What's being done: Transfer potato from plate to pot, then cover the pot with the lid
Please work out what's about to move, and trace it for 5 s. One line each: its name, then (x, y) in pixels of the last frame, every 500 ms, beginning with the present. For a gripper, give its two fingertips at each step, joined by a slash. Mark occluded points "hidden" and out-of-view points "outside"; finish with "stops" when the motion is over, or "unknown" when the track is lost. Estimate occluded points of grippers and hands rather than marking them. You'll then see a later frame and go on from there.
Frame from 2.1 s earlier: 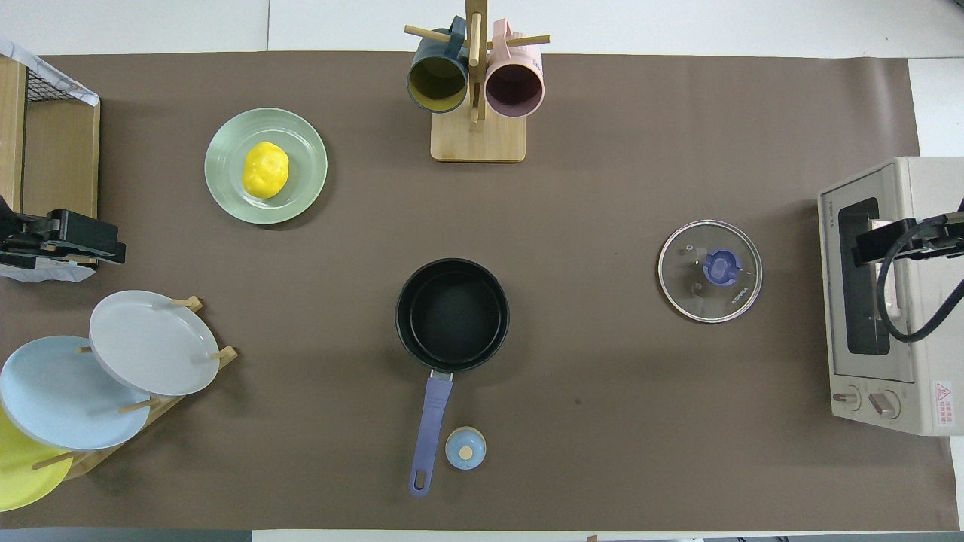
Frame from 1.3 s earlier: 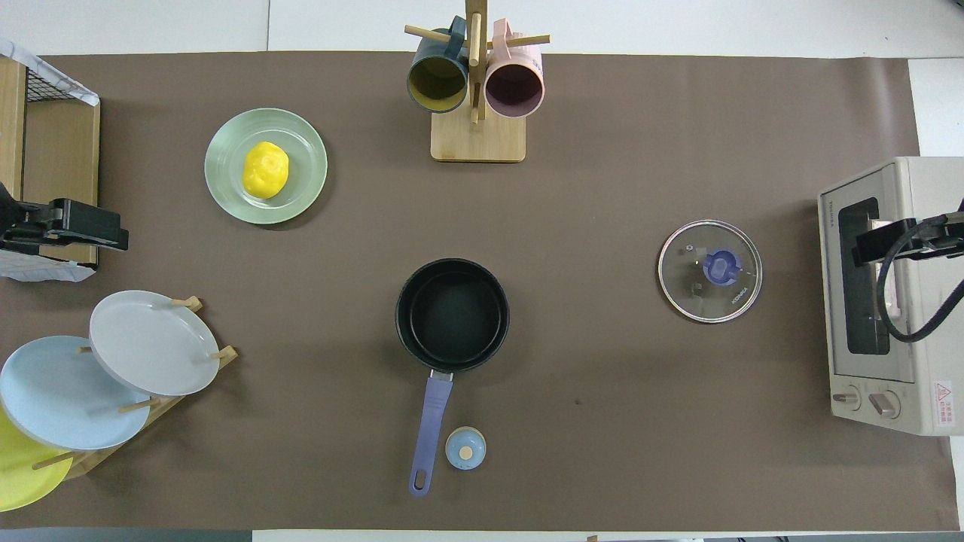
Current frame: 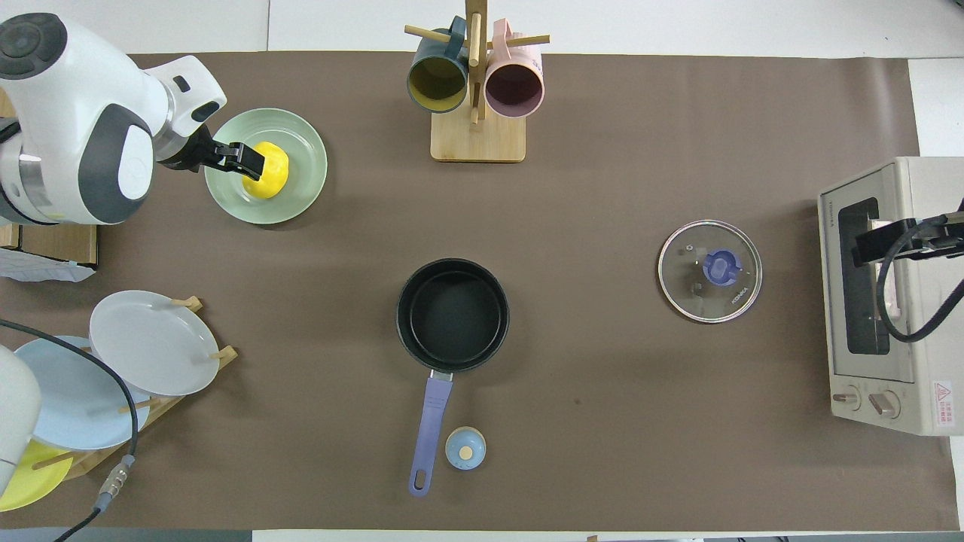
yellow potato: (265, 170) (265, 170) (265, 170) (262, 169) (255, 162) (315, 204) (404, 271) (442, 314) (453, 325) stops
robot's left gripper: (254, 171)/(197, 164) (275, 160)/(222, 152) (282, 163)/(231, 154) (282, 166)/(242, 159) (274, 155)/(238, 152) (314, 175)/(270, 183) (420, 252)/(376, 262) (462, 297)/(422, 305) (471, 309)/(432, 316) (475, 312)/(437, 319) (479, 320)/(441, 326)

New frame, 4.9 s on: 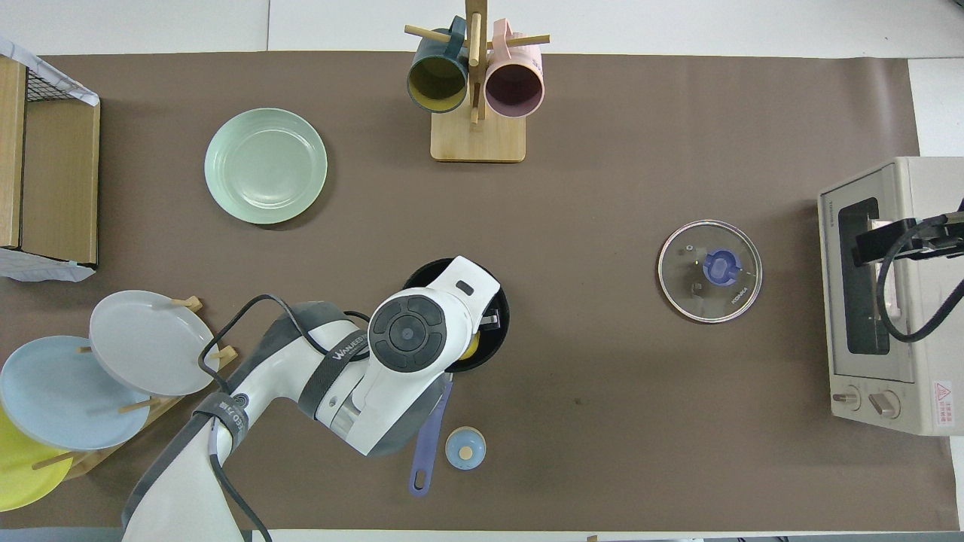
robot's left gripper: (477, 318)/(440, 324) (482, 324)/(445, 329) (483, 324)/(444, 329) (484, 321)/(439, 327) (465, 304)/(406, 312) (332, 267)/(258, 276) (191, 276)/(115, 271) (148, 261)/(69, 259) (144, 275)/(65, 273) (122, 262)/(38, 260) (120, 251)/(38, 245)
robot's right gripper: (944, 251)/(858, 259) (944, 251)/(858, 259) (944, 251)/(858, 259) (944, 251)/(858, 259) (921, 249)/(838, 258) (789, 221)/(726, 233) (741, 234)/(688, 252) (747, 251)/(695, 267) (741, 257)/(690, 272) (739, 260)/(692, 274) (732, 263)/(697, 273)

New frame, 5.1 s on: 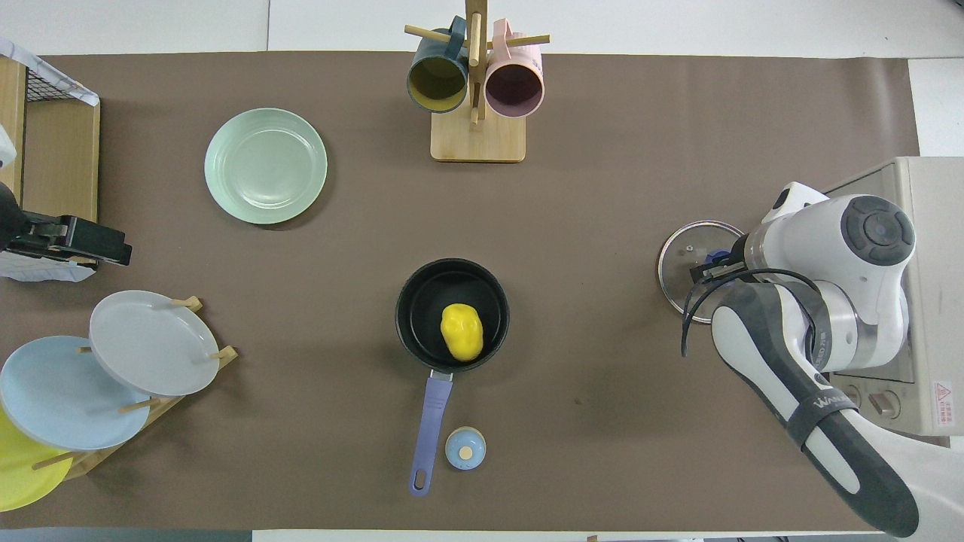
glass lid with blue knob: (709, 271) (676, 257) (541, 274) hidden (452, 313) (452, 314) hidden (452, 315) stops
robot's right gripper: (732, 264)/(698, 274) (707, 244)/(669, 253) (556, 275)/(512, 277) (472, 320)/(429, 320) (468, 313)/(427, 313) (469, 311)/(428, 311) (483, 299)/(424, 297) (610, 249)/(537, 247) (806, 211)/(727, 221) (895, 245)/(811, 257) (934, 258)/(846, 266)

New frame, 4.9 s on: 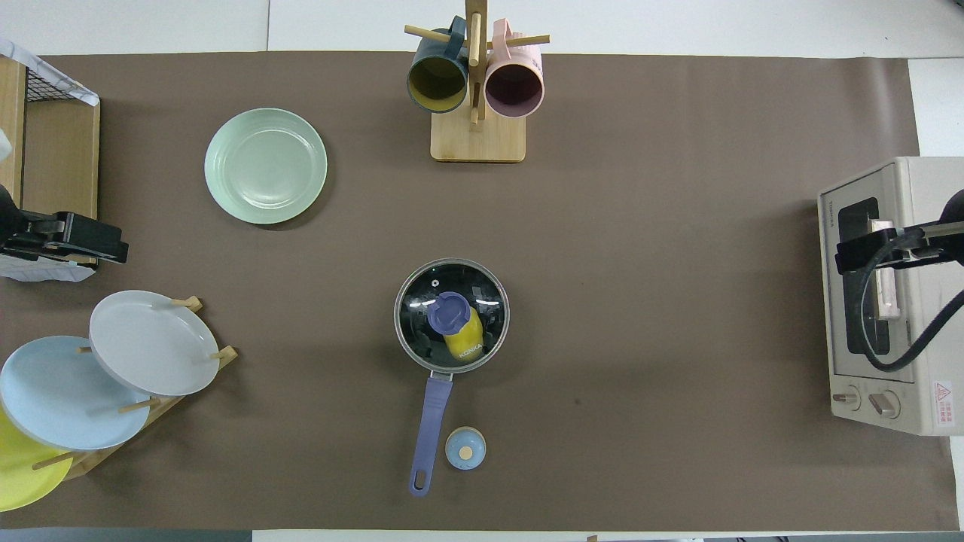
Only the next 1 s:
robot's right gripper: (931, 256)/(843, 265) outside/(881, 265) (944, 260)/(860, 265)

